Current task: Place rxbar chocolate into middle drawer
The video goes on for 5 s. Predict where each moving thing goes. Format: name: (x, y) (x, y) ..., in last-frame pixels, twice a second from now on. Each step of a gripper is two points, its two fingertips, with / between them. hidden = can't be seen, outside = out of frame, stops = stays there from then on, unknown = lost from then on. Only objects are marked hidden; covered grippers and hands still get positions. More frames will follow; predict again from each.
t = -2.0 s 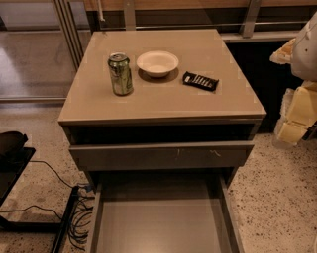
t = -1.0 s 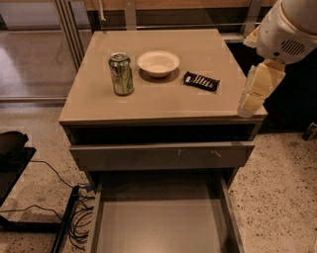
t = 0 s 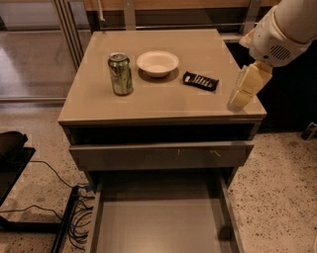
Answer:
robot gripper with yellow fingers: (233, 109)/(240, 43) (227, 105)/(234, 45) (221, 101)/(228, 47) (218, 97)/(225, 50) (215, 96)/(222, 54) (209, 95)/(217, 57) (204, 96)/(213, 60) (202, 98)/(211, 68) (201, 94)/(208, 71) (200, 91)/(205, 75) (200, 90)/(204, 76)

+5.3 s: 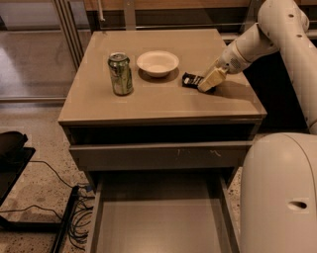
black rxbar chocolate bar: (199, 84) (199, 84) (207, 84) (221, 91) (227, 112) (223, 147) (218, 165) (206, 167) (200, 170) (197, 175) (190, 182)
robot gripper with yellow fingers: (200, 89)/(204, 77) (200, 89)/(204, 77) (208, 89)/(212, 77) (221, 99)/(226, 83) (228, 122)/(232, 102) (223, 158)/(226, 137) (217, 175)/(220, 155) (206, 177)/(210, 158) (199, 181)/(205, 163) (195, 184)/(202, 168) (188, 191)/(194, 175)

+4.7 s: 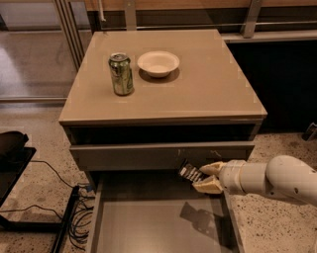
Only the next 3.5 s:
black rxbar chocolate bar: (196, 176) (187, 187) (179, 199) (178, 203) (176, 207) (176, 209) (178, 206) (179, 207)
robot gripper with yellow fingers: (194, 186)/(201, 169) (185, 195)/(191, 179) (177, 208)/(183, 192) (176, 211)/(182, 196) (175, 215)/(181, 201) (174, 217)/(181, 203) (175, 214)/(182, 200) (174, 216)/(184, 197)

